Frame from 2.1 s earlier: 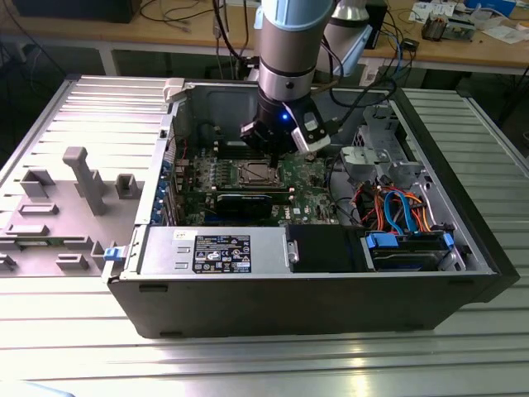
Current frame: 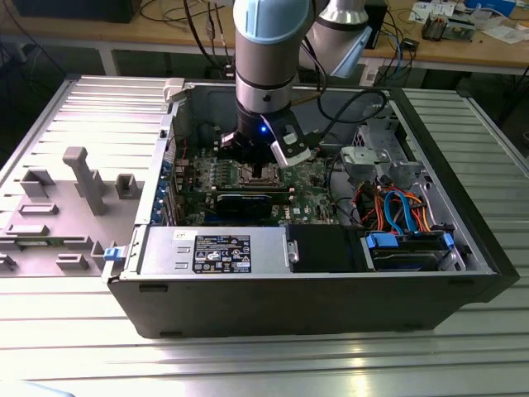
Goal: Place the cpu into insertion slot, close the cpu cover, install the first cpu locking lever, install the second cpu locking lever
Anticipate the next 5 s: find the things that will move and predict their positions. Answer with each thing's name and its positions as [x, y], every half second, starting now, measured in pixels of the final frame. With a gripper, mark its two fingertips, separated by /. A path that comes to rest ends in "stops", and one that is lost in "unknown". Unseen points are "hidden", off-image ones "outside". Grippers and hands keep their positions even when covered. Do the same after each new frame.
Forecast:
gripper: [258, 173]/[258, 173] [255, 175]/[255, 175] [254, 175]/[254, 175] [251, 178]/[251, 178] [249, 181]/[249, 181] [246, 182]/[246, 182] [244, 183]/[244, 183] [242, 185]/[242, 185] [239, 186]/[239, 186] stops

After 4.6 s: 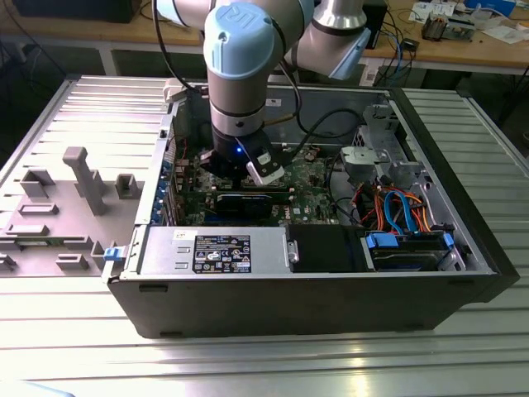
gripper: [238, 185]/[238, 185] [238, 185]/[237, 185] [237, 185]/[237, 185] [235, 182]/[235, 182] [235, 173]/[235, 173] [238, 176]/[238, 176] [243, 177]/[243, 177] [247, 177]/[246, 177] [251, 177]/[251, 177] stops

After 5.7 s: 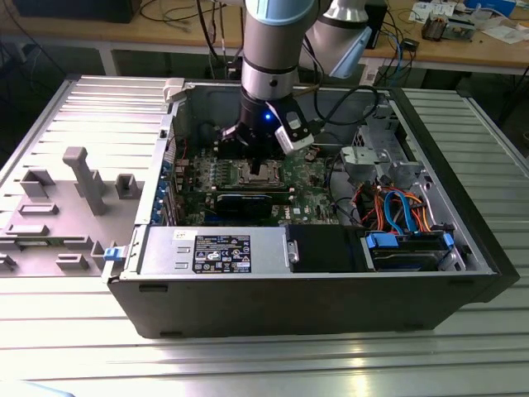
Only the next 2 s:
gripper: [255, 171]/[255, 171] [258, 169]/[257, 169] [260, 166]/[260, 166] [262, 165]/[261, 165] [263, 163]/[262, 163]

